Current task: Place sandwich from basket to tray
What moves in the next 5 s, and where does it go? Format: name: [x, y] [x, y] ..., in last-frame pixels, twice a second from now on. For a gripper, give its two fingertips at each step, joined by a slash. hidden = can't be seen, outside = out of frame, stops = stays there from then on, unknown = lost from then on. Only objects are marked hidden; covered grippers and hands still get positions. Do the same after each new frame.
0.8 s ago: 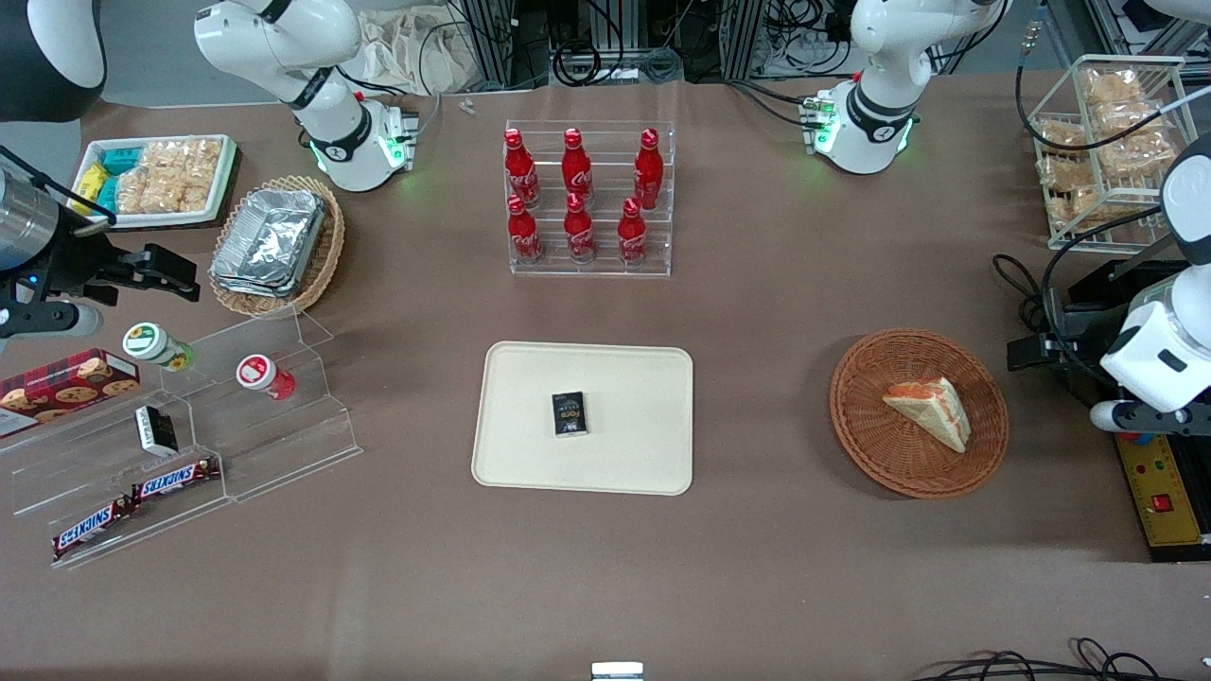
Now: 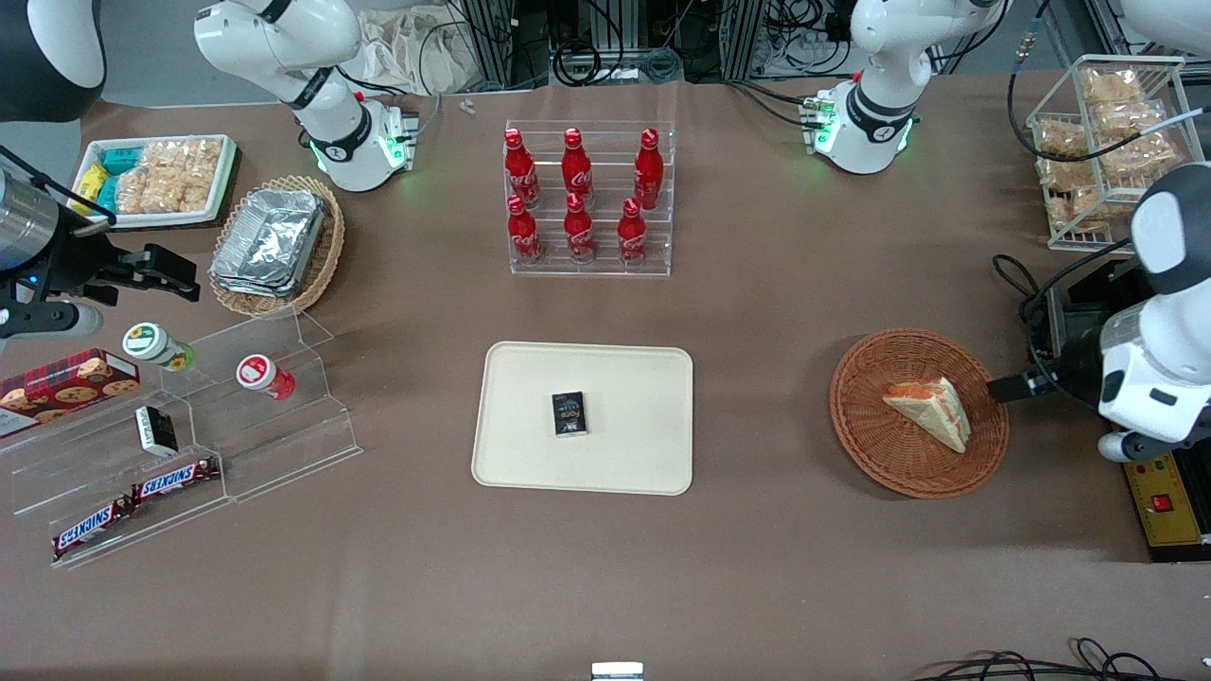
gripper: [997, 401]/[1057, 380] [963, 425]/[1004, 391] [941, 430]/[969, 390] [940, 419]/[966, 378] [930, 417]/[951, 385] [938, 418]/[948, 404] [937, 413]/[945, 405] [768, 408]/[779, 403] [658, 416]/[669, 414] [650, 428]/[671, 425] [667, 436]/[722, 423]

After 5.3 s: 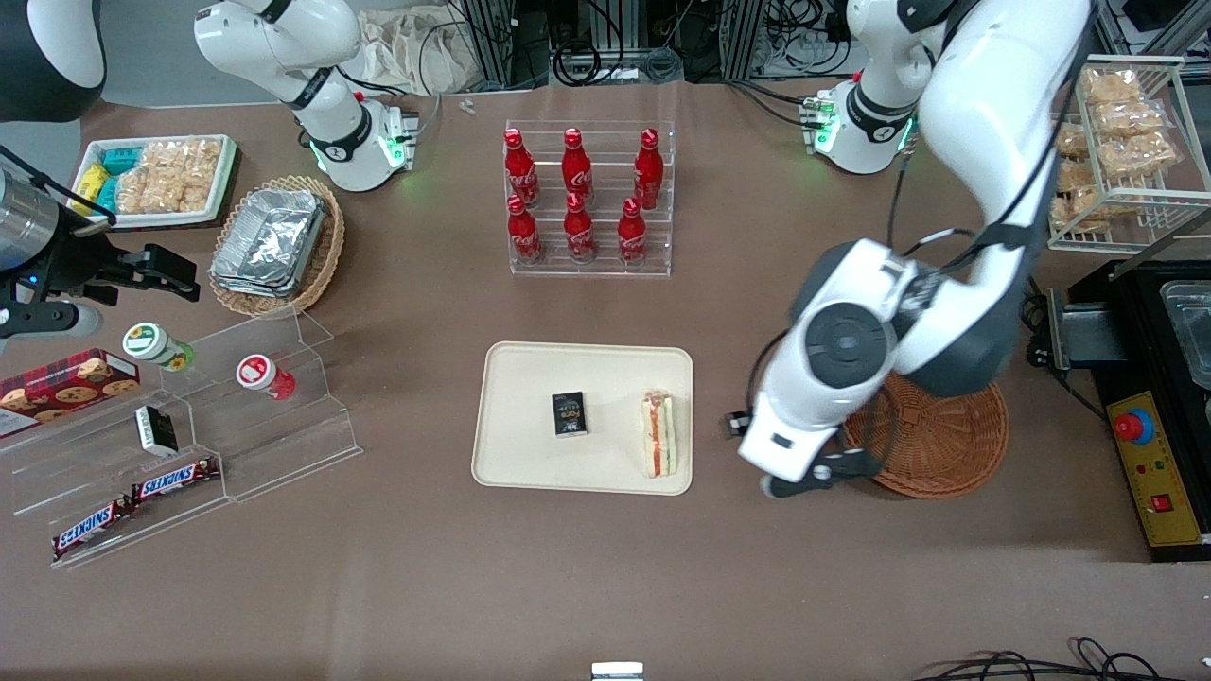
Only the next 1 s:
gripper: [742, 442]/[802, 424] [940, 416]/[1010, 408] [979, 392]/[1051, 391]

